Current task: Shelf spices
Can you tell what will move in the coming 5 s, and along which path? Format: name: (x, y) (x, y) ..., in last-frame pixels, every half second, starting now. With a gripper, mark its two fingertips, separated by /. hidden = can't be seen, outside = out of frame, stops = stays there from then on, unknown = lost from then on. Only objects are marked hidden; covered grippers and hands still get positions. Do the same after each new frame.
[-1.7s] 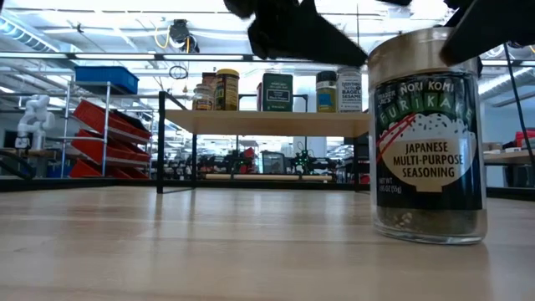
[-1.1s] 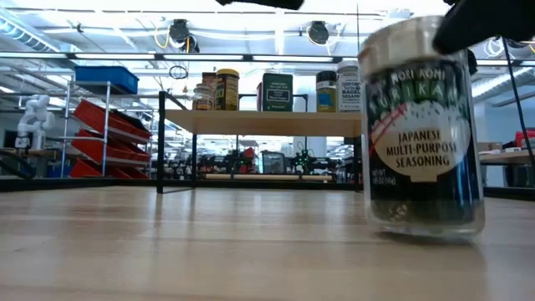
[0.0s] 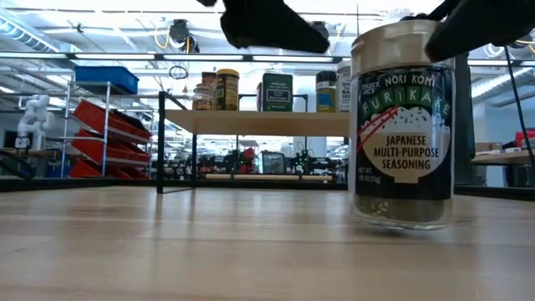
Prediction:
furikake seasoning jar: (402, 125) (426, 136) (435, 142) (435, 145) (434, 146) (434, 146) (436, 144) (436, 141) (437, 139) (417, 103) (374, 51)
robot's left gripper: (330, 48)/outside (332, 61)/(355, 11) (331, 61)/(353, 10) (332, 60)/(353, 11) (333, 59)/(354, 9) (332, 60)/(353, 10) (332, 60)/(353, 11) (332, 59)/(353, 11) (332, 59)/(353, 11) (328, 64)/(347, 18) (280, 22)/outside
robot's right gripper: (423, 60)/(375, 96) (440, 65)/(387, 94) (449, 66)/(395, 99) (457, 85)/(402, 115) (451, 93)/(397, 123) (443, 89)/(395, 120) (446, 84)/(399, 116) (451, 97)/(403, 122) (445, 103)/(404, 123) (438, 64)/(399, 90) (393, 7)/(368, 39)

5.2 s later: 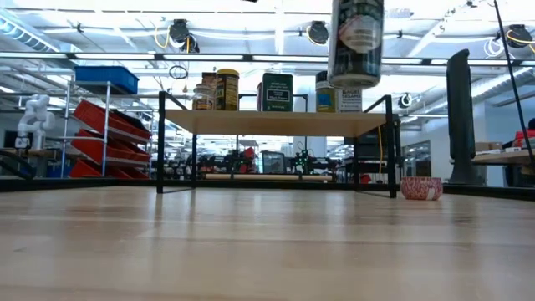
furikake seasoning jar: (357, 30) (333, 33) (329, 50) (323, 68) (321, 81) stops
robot's right gripper: outside/(348, 25) (335, 9)/(330, 24) (331, 28)/(328, 39) (321, 53)/(317, 62) (324, 62)/(319, 70) (324, 61)/(319, 70) (323, 62)/(318, 70) (321, 63)/(316, 71) (321, 64)/(317, 71) (321, 64)/(317, 72) (322, 35)/(320, 46)

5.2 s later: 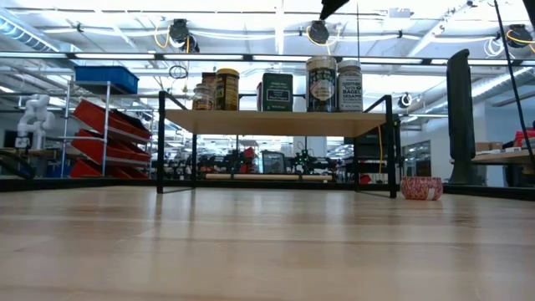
robot's left gripper: outside outside outside outside outside outside (169, 2)/(168, 2) (158, 32)/(158, 32) (159, 56)/(158, 55) (153, 59)/(153, 59) (147, 58)/(147, 57)
robot's right gripper: (324, 9)/(321, 23) outside outside outside outside (439, 2)/(439, 2) (440, 7)/(440, 7) (440, 33)/(440, 33) (448, 45)/(448, 45) (448, 61)/(448, 61) (437, 71)/(437, 71)

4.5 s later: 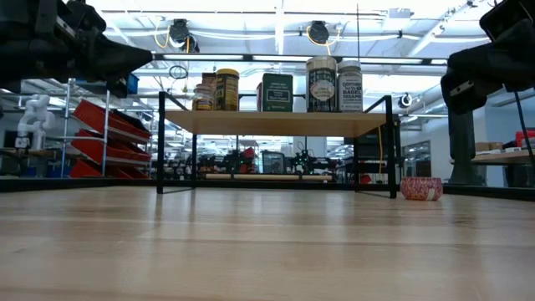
robot's left gripper: (153, 59)/(153, 59) (147, 58)/(147, 57) (141, 51)/(141, 51) (131, 43)/(131, 43) (131, 48)/(131, 48) (129, 62)/(129, 62) (126, 67)/(126, 67) (132, 77)/(132, 77) stops
robot's right gripper: (448, 61)/(448, 61) (437, 71)/(437, 71) (439, 66)/(439, 66) (456, 51)/(456, 51) (465, 44)/(465, 44) (461, 46)/(461, 46) (459, 46)/(459, 46) (444, 57)/(444, 57) (436, 65)/(436, 65) stops

